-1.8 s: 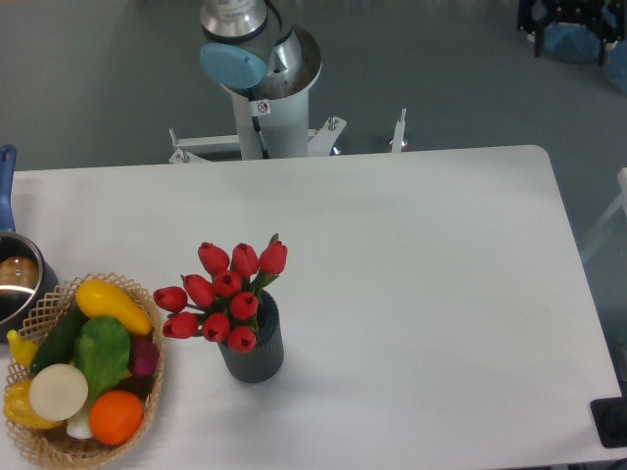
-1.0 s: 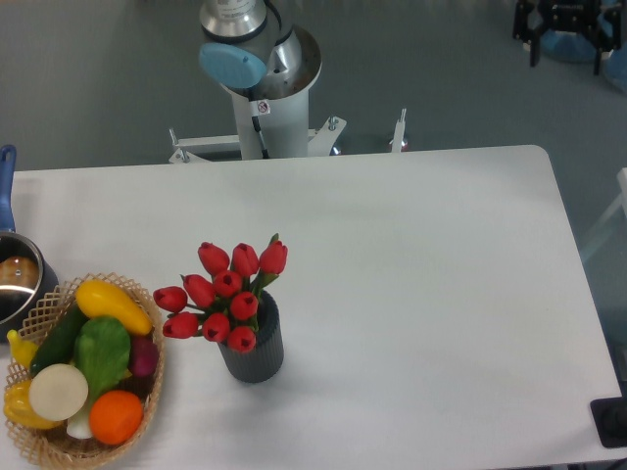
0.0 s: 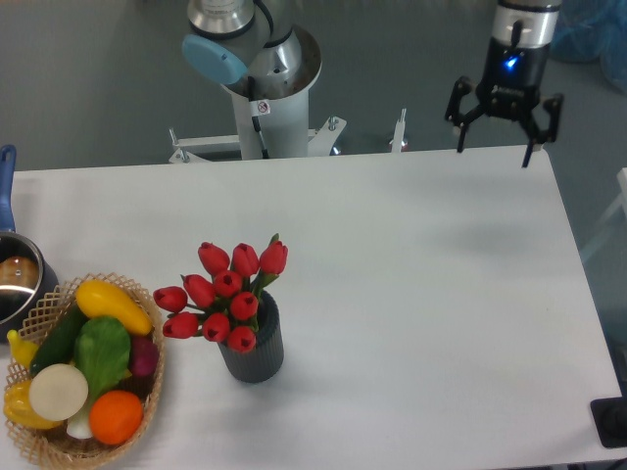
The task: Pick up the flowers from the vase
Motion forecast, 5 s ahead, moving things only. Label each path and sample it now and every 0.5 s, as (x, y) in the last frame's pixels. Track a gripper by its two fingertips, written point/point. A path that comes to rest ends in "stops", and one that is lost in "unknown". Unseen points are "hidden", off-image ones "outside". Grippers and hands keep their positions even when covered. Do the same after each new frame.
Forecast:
red tulip bouquet: (227, 299) (227, 299) (227, 299) (227, 299) (227, 299) (227, 299) (227, 299) (227, 299) (225, 298) (218, 297) (209, 297)
dark ribbed vase: (251, 337) (251, 337) (251, 337) (251, 337) (251, 337) (251, 337) (251, 337) (251, 337) (249, 338) (243, 343) (234, 348)
gripper: (519, 168)/(460, 154) (464, 214)/(409, 190) (422, 232)/(370, 204) (377, 255)/(330, 221) (330, 281)/(288, 242) (302, 296)/(262, 253) (276, 312)/(240, 266) (264, 321)/(228, 273) (249, 325)/(215, 276) (239, 325)/(208, 279) (226, 320)/(212, 298)

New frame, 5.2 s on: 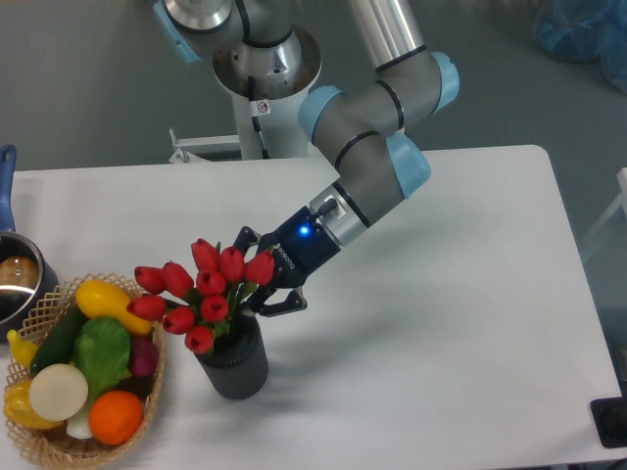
red tulip bouquet: (205, 297) (210, 297) (212, 288) (207, 271) (203, 244) (202, 214) (255, 196) (334, 185) (431, 181) (529, 178) (537, 186)
gripper: (228, 320)/(214, 300) (235, 321)/(220, 300) (233, 314)/(218, 293) (226, 302)/(210, 279) (222, 277)/(205, 253) (217, 248)/(199, 224) (246, 226)/(225, 203) (349, 216)/(323, 197) (488, 192)/(459, 183) (535, 184)/(507, 181) (535, 189)/(509, 186)

